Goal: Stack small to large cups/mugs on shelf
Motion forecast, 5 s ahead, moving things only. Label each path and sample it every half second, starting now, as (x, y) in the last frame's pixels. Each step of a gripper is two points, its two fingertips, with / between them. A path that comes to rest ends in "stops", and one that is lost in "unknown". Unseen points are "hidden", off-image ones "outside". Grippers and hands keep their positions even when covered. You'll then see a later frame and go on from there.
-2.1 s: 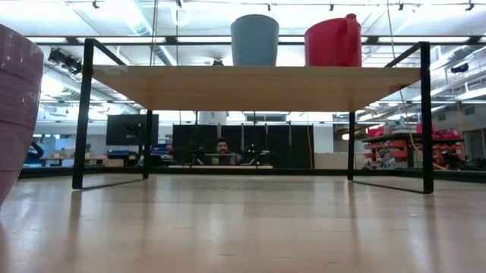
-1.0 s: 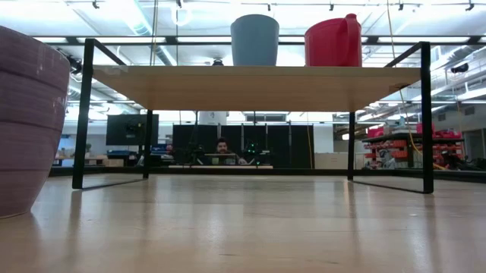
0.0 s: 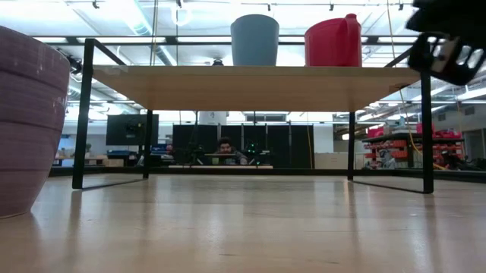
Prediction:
robot's left gripper: outside outside outside outside outside outside outside outside/(5, 71) outside/(4, 70) outside outside
robot's right gripper: (433, 4)/(425, 24) outside outside outside outside outside outside outside outside outside outside

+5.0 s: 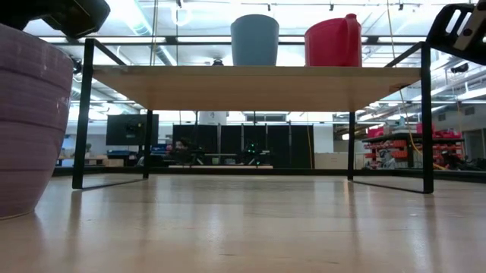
purple and white striped mug: (26, 120) (26, 120) (51, 78) (100, 25) (158, 11) (184, 21) (191, 28) (181, 36) (177, 37) stops
robot's left gripper: outside outside outside outside outside (169, 21)/(170, 21) (172, 28)/(173, 27) (160, 43)/(160, 43) (159, 43)/(160, 43) (155, 43)/(161, 39) (157, 22)/(163, 17)

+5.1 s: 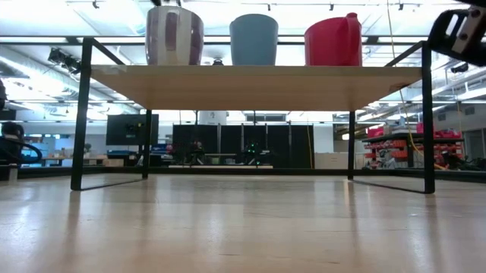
robot's left gripper: (159, 11)/(166, 6) outside outside outside outside outside outside outside outside outside outside

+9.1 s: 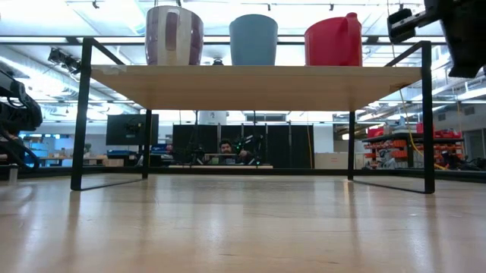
robot's right gripper: outside outside outside outside outside outside (405, 1)/(401, 4) (380, 45)/(378, 48) (378, 62)/(376, 64) stops

